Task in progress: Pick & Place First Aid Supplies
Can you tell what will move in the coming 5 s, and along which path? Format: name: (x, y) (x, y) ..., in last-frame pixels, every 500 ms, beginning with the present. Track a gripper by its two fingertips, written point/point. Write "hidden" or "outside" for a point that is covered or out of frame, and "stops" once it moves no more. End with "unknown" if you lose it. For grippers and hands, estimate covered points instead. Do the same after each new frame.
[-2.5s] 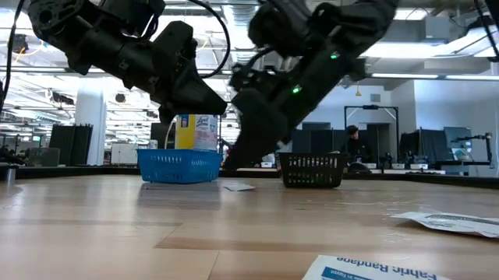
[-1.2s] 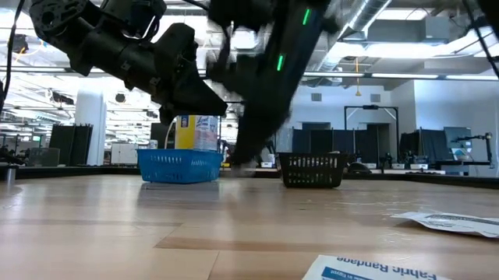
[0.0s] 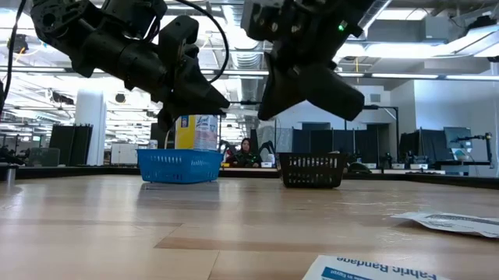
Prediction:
small white packet: (254, 127) (243, 125) (231, 126) (217, 131) (175, 137) hidden hidden hidden hidden hidden hidden
robot's left gripper: (227, 113)/(229, 108) (227, 113)/(229, 109) (228, 111)/(228, 111) (214, 118)/(214, 118) (175, 123)/(176, 123) (175, 145)/(177, 144) (190, 138)/(195, 137) (196, 114)/(199, 110) (206, 96)/(208, 90) (214, 79)/(216, 73) (214, 77)/(216, 71)
robot's right gripper: (261, 118)/(261, 118) (240, 105)/(240, 105) (248, 120)/(248, 117) (248, 130)/(247, 125) (258, 141)/(257, 138) (260, 144)/(261, 141) (260, 144)/(260, 141) (260, 144)/(261, 142) (369, 153)/(364, 157) (464, 209)/(460, 210) (457, 257)/(454, 251)

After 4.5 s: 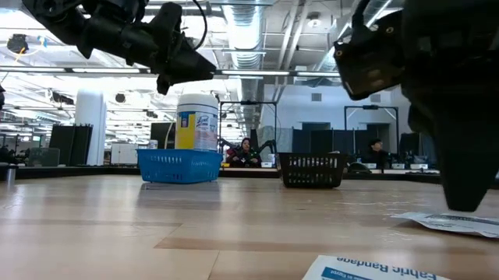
white packet with dark label: (452, 223) (444, 222) (409, 208) (331, 196) (331, 196) (331, 196) (331, 196) (327, 195) (316, 191) (295, 171) (298, 135)
robot's left gripper: (214, 79)/(216, 73) (214, 77)/(216, 71) (215, 75)/(217, 69) (212, 81)/(214, 74) (210, 89)/(212, 81) (210, 84)/(210, 76) stops
robot's right gripper: (464, 209)/(460, 210) (457, 257)/(454, 251) (391, 229)/(392, 229) (314, 122)/(314, 122) (334, 158)/(334, 156) (354, 117)/(348, 121) (345, 192)/(347, 195) (334, 207)/(338, 209) (318, 196)/(318, 196) (292, 155)/(292, 155) (302, 101)/(302, 101)

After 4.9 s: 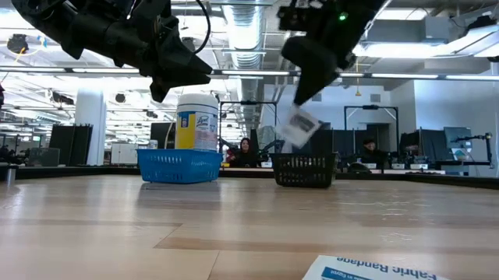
white packet with dark label: (299, 127) (295, 170) (294, 187) (294, 187) (292, 187) (287, 186) (284, 166) hidden hidden hidden hidden
robot's right gripper: (295, 107)/(295, 107) (312, 120)/(312, 120) (286, 115)/(291, 117) (279, 180)/(290, 179) (291, 182)/(303, 181) (299, 207)/(307, 205) (294, 196)/(294, 196) (312, 101)/(312, 101) (328, 145)/(333, 141) (388, 143)/(386, 141) outside

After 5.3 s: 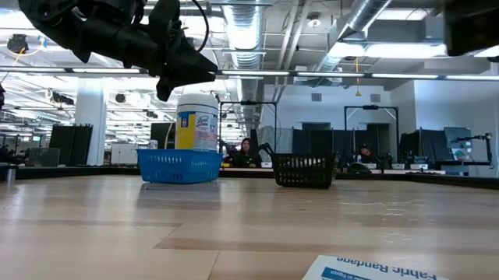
fabric bandage packet: (373, 272) (373, 272) (377, 272) (388, 273) (402, 274) stops
white packet with fine print: hidden hidden hidden hidden (466, 180) (460, 211) (449, 215) (437, 212) (426, 208) hidden hidden
robot's right gripper: outside outside outside outside (474, 125)/(474, 125) (432, 129)/(432, 129) (439, 171)/(434, 177) (446, 256)/(419, 241) (414, 241)/(413, 240) (327, 117)/(327, 117) (311, 143)/(316, 141)

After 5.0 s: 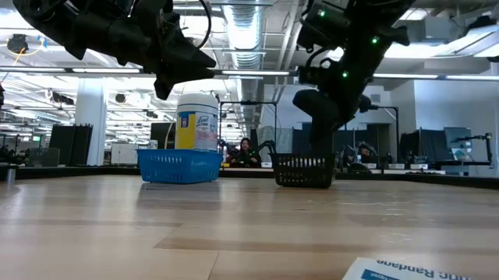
black plastic basket: (303, 170) (317, 170) (368, 173) stops
white striped packet: hidden hidden hidden hidden hidden hidden hidden hidden (253, 73) (234, 68) (219, 67)
robot's left gripper: (215, 76)/(216, 67) (213, 81)/(214, 72) (215, 74)/(215, 65) (215, 75)/(214, 67) (215, 75)/(214, 67) (214, 76)/(214, 68) (214, 77)/(213, 69) (214, 74)/(213, 65) (213, 35)/(208, 23) (211, 26)/(203, 15) (209, 63)/(200, 52)
robot's right gripper: (311, 143)/(316, 141) (335, 152)/(344, 158) (376, 91)/(381, 104) outside outside outside outside (326, 24)/(326, 25) (270, 28)/(270, 28) (242, 60)/(242, 60) (225, 23)/(225, 23)

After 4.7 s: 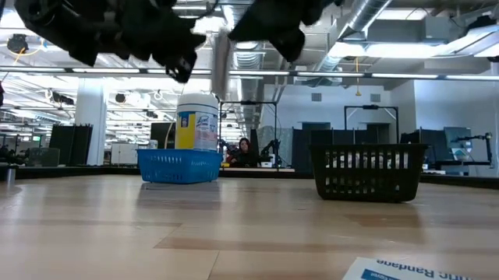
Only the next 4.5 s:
white striped packet: (221, 64) (218, 68) (215, 73) (207, 74) (199, 73) (199, 96) (182, 130) hidden hidden hidden
robot's left gripper: (205, 38)/(195, 26) (209, 61)/(199, 50) (206, 57)/(196, 46) (207, 57)/(196, 46) (202, 53)/(202, 52) (219, 94)/(219, 94) (197, 143)/(198, 143) (216, 123)/(218, 120) (223, 94)/(222, 88) (223, 93)/(222, 88)
robot's right gripper: (231, 42)/(231, 42) (223, 17)/(223, 17) (226, 30)/(226, 30) (217, 23)/(217, 24) (219, 40)/(219, 41) (225, 50)/(226, 54) (225, 50)/(227, 55) (225, 49)/(227, 54) (211, 36)/(212, 40) (257, 25)/(254, 42)

